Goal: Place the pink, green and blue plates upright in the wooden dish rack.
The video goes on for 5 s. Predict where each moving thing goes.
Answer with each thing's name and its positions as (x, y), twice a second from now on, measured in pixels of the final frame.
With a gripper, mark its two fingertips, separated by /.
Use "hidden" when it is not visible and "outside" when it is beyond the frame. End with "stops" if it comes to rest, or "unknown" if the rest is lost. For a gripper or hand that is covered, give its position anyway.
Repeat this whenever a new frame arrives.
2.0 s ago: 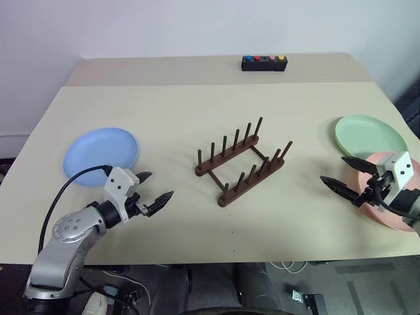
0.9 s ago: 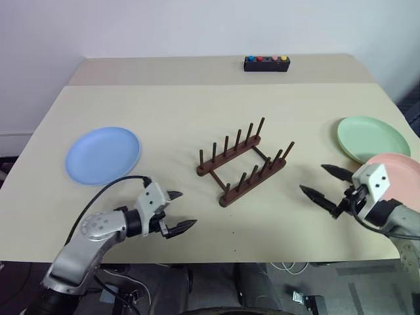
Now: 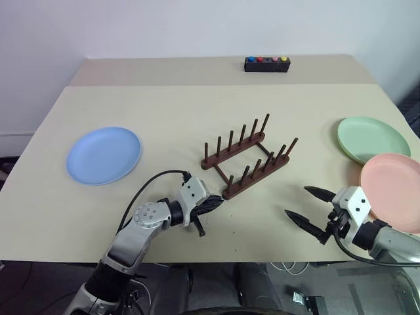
brown wooden dish rack: (249, 160) (249, 160) (253, 158) (257, 155) (266, 154) (269, 156) (270, 157) (269, 155) (268, 151) (266, 144) (264, 138)
left gripper: (222, 198)/(224, 200) (220, 192)/(234, 217) (222, 183)/(232, 203) (225, 176)/(231, 189) (230, 170)/(234, 182) (232, 166)/(235, 186) (220, 170)/(223, 186) (225, 180)/(228, 185) (236, 176)/(240, 180) (235, 171)/(238, 176) (235, 172)/(238, 177)
right gripper: (284, 209)/(304, 187) (283, 205)/(303, 183) (277, 206)/(296, 183) (270, 205)/(289, 183) (268, 207)/(287, 185) (269, 206)/(289, 185) (287, 198)/(297, 189) (298, 189)/(301, 186) (297, 177)/(301, 175) (296, 171)/(301, 168) (303, 170)/(320, 159)

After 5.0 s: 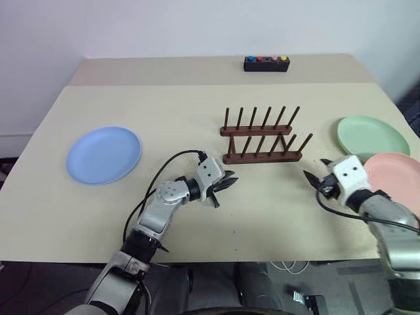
pink plate: (396, 192) (396, 192) (396, 190) (392, 158) (361, 59) (305, 65) (301, 74) (306, 84) (309, 89) (309, 100) (308, 113)
left gripper: (235, 172)/(238, 177) (251, 189)/(253, 196) (256, 188)/(258, 195) (257, 187)/(259, 194) (254, 181)/(257, 188) (243, 174)/(246, 181) (240, 173)/(243, 179) (240, 171)/(243, 177) (238, 167)/(241, 173) stops
right gripper: (303, 170)/(320, 159) (344, 189)/(374, 183) (363, 192)/(381, 187) (359, 171)/(365, 168) (327, 98)/(333, 94) (305, 83)/(314, 79) (309, 87)/(317, 83) (315, 93)/(324, 90) (321, 96)/(330, 94) (341, 93)/(353, 90) (365, 88)/(381, 84)

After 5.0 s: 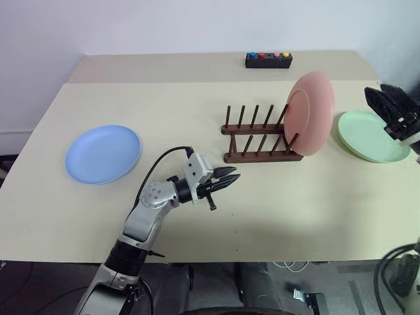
green plate: (371, 136) (371, 136) (383, 132) (372, 60) (313, 27) (265, 62) (269, 77) (273, 92) (274, 106) (274, 114) (274, 114)
left gripper: (237, 168)/(240, 175) (239, 167)/(243, 174) (236, 167)/(240, 174) (235, 168)/(239, 174) (235, 169)/(239, 175) (233, 170)/(237, 176) (233, 169)/(237, 175) (232, 169)/(236, 175) (232, 169)/(236, 175) (231, 168)/(235, 175) (226, 166)/(230, 172)
right gripper: (365, 88)/(381, 84) (344, 155)/(369, 144) (360, 149)/(366, 145) (347, 91)/(356, 87) (300, 62)/(316, 55) (267, 94)/(286, 88) (270, 100)/(288, 95) (274, 105)/(290, 102) (272, 108)/(292, 101) (272, 105)/(293, 90) (272, 80)/(299, 52)

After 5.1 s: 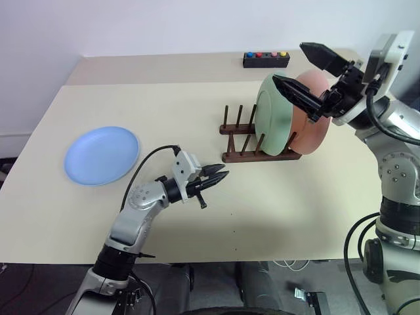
blue plate: (102, 156) (102, 156) (102, 156) (118, 134) (137, 107) (183, 70) (221, 56) (223, 60) (220, 59) (214, 54) (220, 45)
left gripper: (225, 165)/(229, 171) (122, 129)/(150, 130) (55, 147)/(79, 148) (73, 128)/(88, 129) (95, 101)/(101, 102) (136, 59)/(141, 59) (172, 40)/(176, 39) (170, 39)/(182, 38) (115, 39)/(146, 33) (78, 71)/(116, 67) (162, 142)/(186, 159)
right gripper: (272, 75)/(300, 44) (219, 155)/(228, 111) (210, 160)/(217, 117) (211, 157)/(219, 116) (212, 154)/(221, 112) (215, 139)/(224, 100) (218, 127)/(223, 98) (224, 115)/(222, 109) (222, 115)/(220, 109) (218, 110)/(220, 103) (215, 94)/(229, 89)

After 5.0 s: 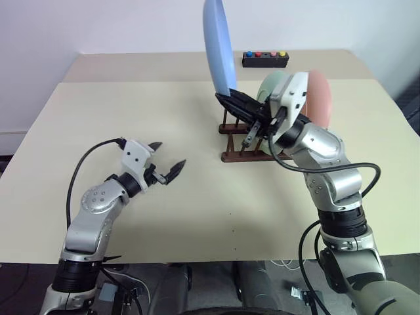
green plate: (274, 114) (274, 114) (277, 114) (281, 114) (284, 114) (289, 115) stops
blue plate: (220, 45) (234, 73) (236, 88) (239, 102) (241, 114) stops
left gripper: (162, 142)/(186, 159) (178, 154)/(199, 175) (182, 155)/(203, 175) (183, 154)/(204, 175) (185, 154)/(206, 174) (186, 153)/(207, 174) (189, 154)/(209, 175) (194, 156)/(213, 179) (198, 155)/(217, 179) stops
right gripper: (215, 94)/(229, 89) (230, 97)/(245, 93) (232, 102)/(248, 95) (233, 105)/(250, 95) (234, 104)/(253, 90) (236, 85)/(260, 62) (286, 105)/(313, 78) (288, 141)/(315, 116) (293, 143)/(322, 121) (302, 142)/(320, 128) (310, 142)/(319, 134)

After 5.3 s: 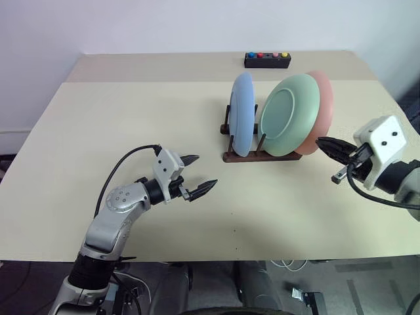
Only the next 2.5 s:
green plate: (289, 115) (289, 115) (283, 114) (276, 114) stops
left gripper: (199, 156)/(218, 180) (201, 155)/(219, 180) (202, 155)/(220, 180) (202, 155)/(220, 179) (198, 154)/(217, 177) (174, 158)/(194, 178)
right gripper: (316, 141)/(318, 138) (309, 140)/(312, 137) (297, 137)/(300, 133) (289, 137)/(292, 132) (337, 126)/(341, 121) (351, 161)/(355, 157)

